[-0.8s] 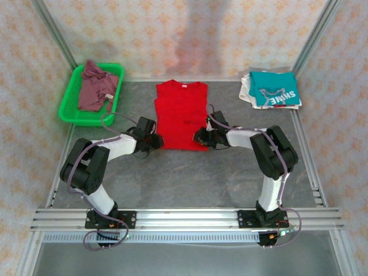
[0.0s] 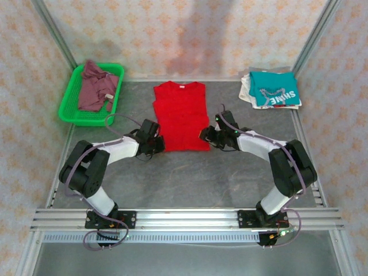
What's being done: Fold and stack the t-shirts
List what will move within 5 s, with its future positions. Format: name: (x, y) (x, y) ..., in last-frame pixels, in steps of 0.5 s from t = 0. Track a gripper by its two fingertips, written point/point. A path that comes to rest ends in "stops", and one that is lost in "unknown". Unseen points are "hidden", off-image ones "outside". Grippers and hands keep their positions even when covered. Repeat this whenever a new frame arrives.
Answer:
red t-shirt: (182, 117) (181, 117) (180, 118) (179, 119) (179, 134) (174, 142) (173, 133) (173, 128) (171, 122) stops
robot's left gripper: (163, 147)/(163, 147) (161, 148)/(161, 148) (161, 149)/(161, 149) (158, 149)/(158, 149) (154, 162)/(154, 162) (151, 172)/(151, 172) (149, 143)/(149, 143) (147, 119)/(147, 119) (146, 102)/(146, 102) (143, 104)/(153, 100) (149, 133)/(158, 131)
robot's right gripper: (201, 137)/(207, 140) (204, 145)/(210, 149) (204, 144)/(206, 146) (206, 147)/(206, 147) (206, 165)/(206, 165) (210, 169)/(210, 169) (207, 139)/(207, 139) (202, 115)/(202, 115) (197, 99)/(199, 100) (192, 105)/(198, 108) (185, 131)/(188, 133)

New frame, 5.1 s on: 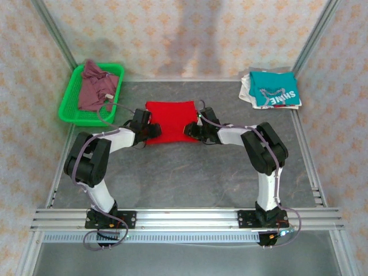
red t-shirt: (171, 122) (171, 122) (171, 122) (171, 122) (179, 119) (220, 101) (244, 91) (256, 77) (267, 83) (271, 89) (271, 89)
robot's left gripper: (149, 132)/(158, 130) (150, 112)/(159, 109) (148, 128)/(157, 125) (148, 127)/(157, 125) (145, 124)/(156, 119) (153, 112)/(168, 111) (154, 117)/(169, 117) (156, 123)/(171, 122) (156, 121)/(172, 121) (132, 119)/(153, 117) (100, 130)/(121, 124)
robot's right gripper: (185, 132)/(189, 133) (192, 110)/(202, 115) (190, 120)/(202, 123) (188, 121)/(193, 123) (193, 119)/(193, 119) (227, 88)/(228, 88) (251, 75)/(251, 75) (269, 61)/(270, 61) (287, 63)/(298, 63) (282, 78)/(303, 80) (248, 128)/(269, 132)

